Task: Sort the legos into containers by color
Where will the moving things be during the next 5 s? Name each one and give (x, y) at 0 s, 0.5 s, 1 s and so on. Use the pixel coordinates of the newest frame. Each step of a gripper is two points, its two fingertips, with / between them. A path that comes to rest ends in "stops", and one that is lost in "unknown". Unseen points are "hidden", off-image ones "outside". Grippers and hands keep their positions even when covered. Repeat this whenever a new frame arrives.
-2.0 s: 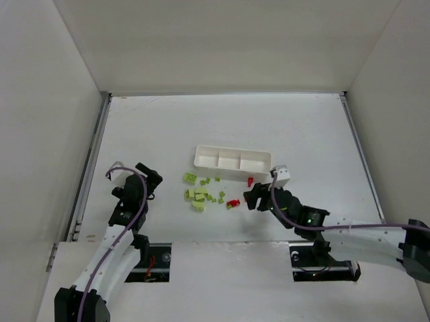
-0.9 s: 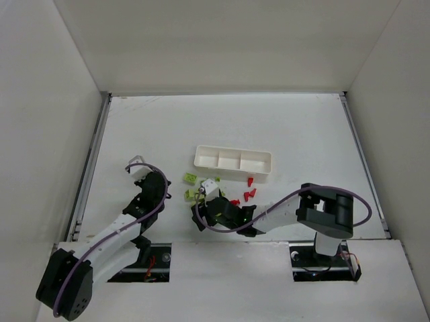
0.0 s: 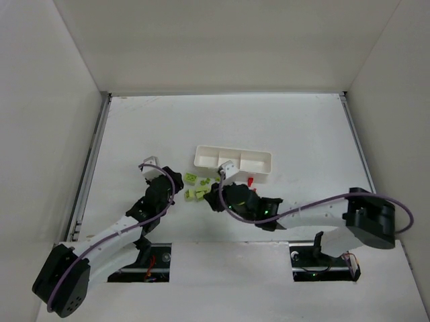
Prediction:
large lime green lego brick: (189, 194) hidden hidden hidden hidden hidden hidden hidden (255, 166) stops
robot's left gripper: (171, 176)/(179, 173) (182, 190)/(191, 189) (183, 195)/(193, 195) (182, 192)/(194, 191) (183, 188)/(193, 187) (185, 177)/(194, 176) (242, 166)/(249, 167) (250, 164)/(261, 166) (227, 172)/(236, 174) (225, 194)/(236, 199) (226, 199)/(236, 205)
robot's right gripper: (205, 194)/(210, 191) (249, 155)/(254, 155) (249, 156)/(264, 158) (243, 169)/(260, 169) (242, 173)/(259, 172) (254, 171)/(258, 171) (266, 177)/(276, 179) (260, 188)/(271, 191) (253, 192)/(266, 194) (251, 190)/(260, 191) (253, 189)/(256, 190)

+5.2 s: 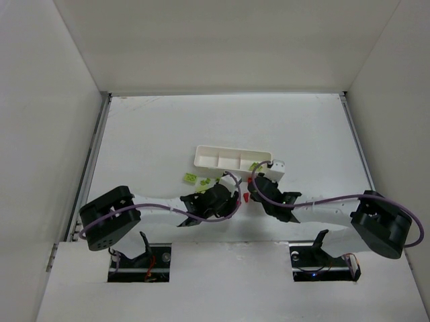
red arch lego piece: (234, 203) (238, 201) hidden hidden (224, 175) (202, 162) (202, 160) (207, 155) hidden (204, 159) (204, 159)
robot's left gripper: (228, 201)/(236, 206) (236, 199)/(238, 200) (234, 195)/(243, 201) (240, 195)/(242, 197) (219, 170)/(222, 171) (195, 159)/(198, 158) (201, 162)/(204, 162) (205, 155)/(209, 154) (200, 153)/(207, 153) (193, 180)/(205, 181) (195, 191)/(209, 193)
robot's right gripper: (253, 187)/(256, 187) (253, 185)/(256, 186) (254, 184)/(257, 184) (255, 184)/(258, 185) (236, 168)/(239, 168) (210, 154)/(215, 154) (228, 158)/(233, 159) (242, 190)/(254, 190) (246, 196)/(252, 195) (235, 178)/(237, 178) (213, 154)/(216, 154)

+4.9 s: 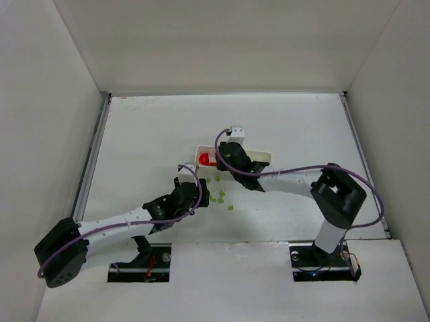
small red lego piece: hidden (250, 181) hidden hidden hidden hidden (274, 163) (281, 163) (277, 164) hidden hidden
robot's left gripper: (195, 190)/(208, 191) (194, 193)/(208, 195) (194, 194)/(206, 195) (199, 192)/(207, 192) (196, 189)/(204, 189) (207, 176)/(215, 177) (244, 157)/(252, 159) (258, 155)/(268, 157) (229, 156)/(241, 157) (199, 177)/(208, 177) (197, 197)/(207, 197)
robot's right gripper: (217, 157)/(219, 157) (209, 153)/(220, 153) (233, 171)/(246, 170) (244, 184)/(256, 185) (245, 182)/(251, 182) (250, 178)/(253, 178) (277, 162)/(280, 163) (283, 165)/(285, 165) (265, 167)/(267, 167) (219, 155)/(221, 155) (204, 156)/(212, 155)

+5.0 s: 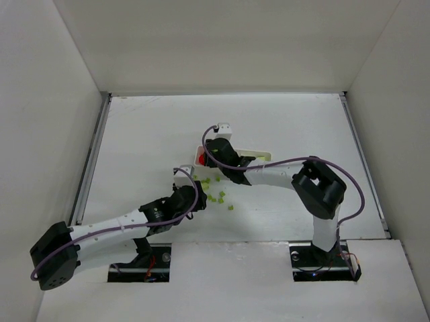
tiny lime green lego: (230, 208) (230, 208) (230, 208) hidden hidden hidden hidden hidden (236, 167) stops
tiny lime green lego: (209, 197) hidden hidden hidden hidden hidden hidden (226, 163) stops
robot's left gripper: (196, 195)/(206, 195) (201, 198)/(211, 198) (204, 194)/(214, 194) (208, 193)/(213, 192) (209, 185)/(213, 185) (224, 155)/(228, 155) (219, 152)/(228, 153) (205, 188)/(214, 188) (208, 199)/(216, 200) (211, 198)/(219, 198) (212, 197)/(220, 197)
robot's right gripper: (204, 155)/(211, 154) (220, 160)/(228, 160) (227, 204)/(238, 201) (227, 209)/(236, 206) (230, 205)/(234, 204) (237, 186)/(240, 186) (241, 168)/(244, 168) (227, 157)/(236, 157) (232, 172)/(238, 171) (239, 188)/(245, 188) (239, 194)/(246, 193)

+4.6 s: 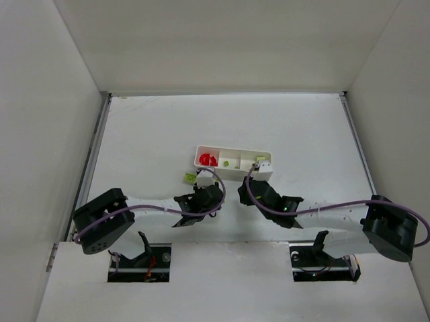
robot's left gripper: (212, 197)/(219, 197) (211, 197)/(219, 197) (214, 199)/(219, 199) (207, 190)/(211, 190) (196, 173)/(200, 173) (224, 156)/(228, 156) (224, 158)/(235, 157) (211, 170)/(220, 170) (215, 194)/(225, 195) (218, 192)/(228, 193) (222, 191)/(227, 192)
robot's right gripper: (238, 189)/(244, 188) (239, 194)/(246, 193) (239, 196)/(247, 195) (226, 203)/(237, 201) (222, 198)/(225, 197) (240, 187)/(243, 186) (253, 175)/(257, 175) (235, 159)/(238, 159) (226, 155)/(236, 155) (235, 160)/(245, 160) (238, 161)/(248, 162)

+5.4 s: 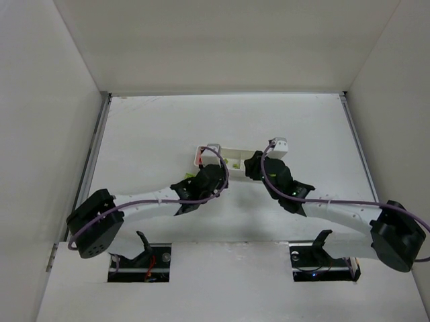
long lime green lego brick: hidden (203, 188) (203, 188) (203, 188) (203, 188) (203, 188) hidden hidden hidden hidden (259, 163)
tiny lime green lego: hidden hidden (217, 178) hidden hidden hidden hidden hidden hidden (232, 166) hidden
robot's left gripper: (222, 172)/(227, 173) (228, 158)/(236, 159) (200, 153)/(210, 153) (183, 182)/(194, 180) (186, 189)/(199, 189) (191, 187)/(205, 187) (194, 184)/(210, 184) (195, 184)/(210, 185) (198, 185)/(210, 186) (216, 166)/(228, 167) (244, 156)/(256, 158)
robot's right gripper: (245, 161)/(253, 161) (245, 174)/(252, 174) (218, 185)/(229, 184) (212, 181)/(223, 180) (215, 178)/(219, 177) (223, 165)/(226, 165) (227, 157)/(235, 157) (220, 159)/(233, 158) (224, 159)/(237, 158) (247, 152)/(258, 153) (279, 156)/(284, 158)

